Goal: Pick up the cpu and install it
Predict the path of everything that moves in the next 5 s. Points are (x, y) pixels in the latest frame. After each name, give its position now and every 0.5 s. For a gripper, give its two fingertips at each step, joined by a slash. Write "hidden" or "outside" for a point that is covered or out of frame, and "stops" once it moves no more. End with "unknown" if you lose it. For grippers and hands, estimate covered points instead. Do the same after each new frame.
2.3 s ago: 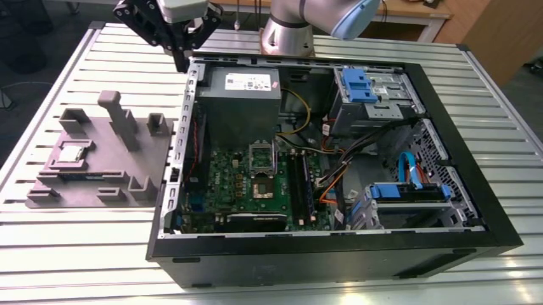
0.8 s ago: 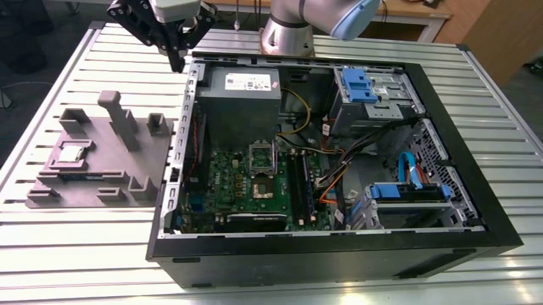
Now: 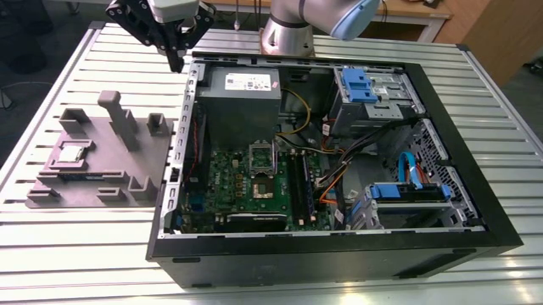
gripper: (181, 68)/(181, 68) (181, 68)/(181, 68) (181, 68)/(181, 68) (180, 68)/(180, 68) (176, 68)/(176, 68) (173, 68)/(172, 68) (171, 68)/(171, 68) (168, 68)/(168, 68) (166, 68)/(166, 68) stops

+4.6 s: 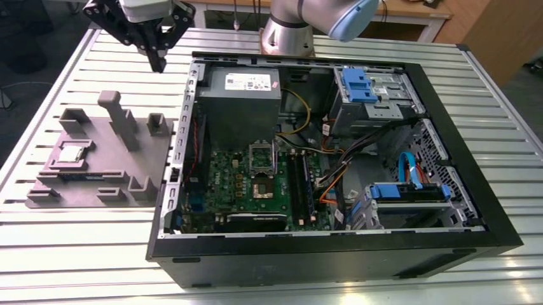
gripper: (164, 68)/(163, 68) (162, 68)/(162, 68) (161, 68)/(161, 68) (156, 68)/(155, 68) (155, 68)/(155, 68) (154, 68)/(154, 68) stops

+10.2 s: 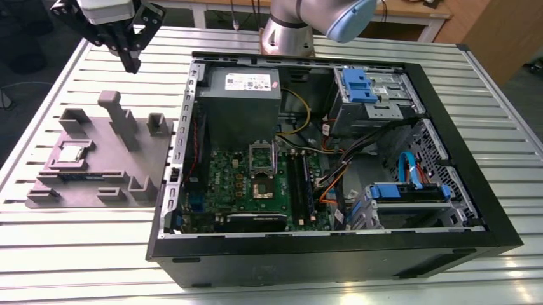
gripper: (138, 68)/(138, 68) (136, 68)/(136, 68) (135, 68)/(135, 68) (134, 68)/(134, 68) (133, 68)/(133, 68) (131, 68)/(131, 68) stops

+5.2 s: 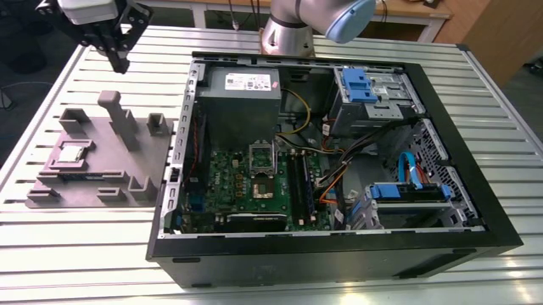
gripper: (127, 69)/(127, 69) (126, 69)/(126, 69) (125, 69)/(125, 69) (124, 69)/(124, 69) (123, 69)/(123, 69) (122, 70)/(122, 69) (121, 70)/(121, 70) (118, 70)/(118, 70) (112, 70)/(112, 70) (106, 71)/(106, 71) (101, 71)/(101, 71)

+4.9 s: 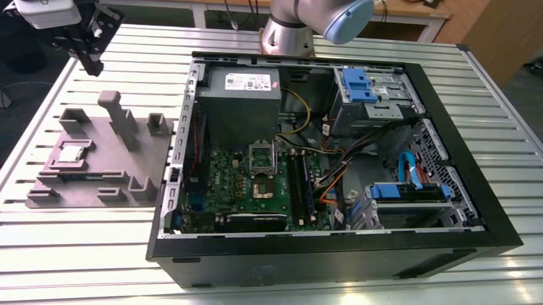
gripper: (101, 71)/(101, 71) (100, 71)/(100, 71) (100, 71)/(99, 71) (97, 71)/(97, 71) (95, 71)/(95, 71) (94, 71)/(94, 71) (93, 71)/(93, 71) (90, 71)/(90, 71) (88, 71)/(88, 71) stops

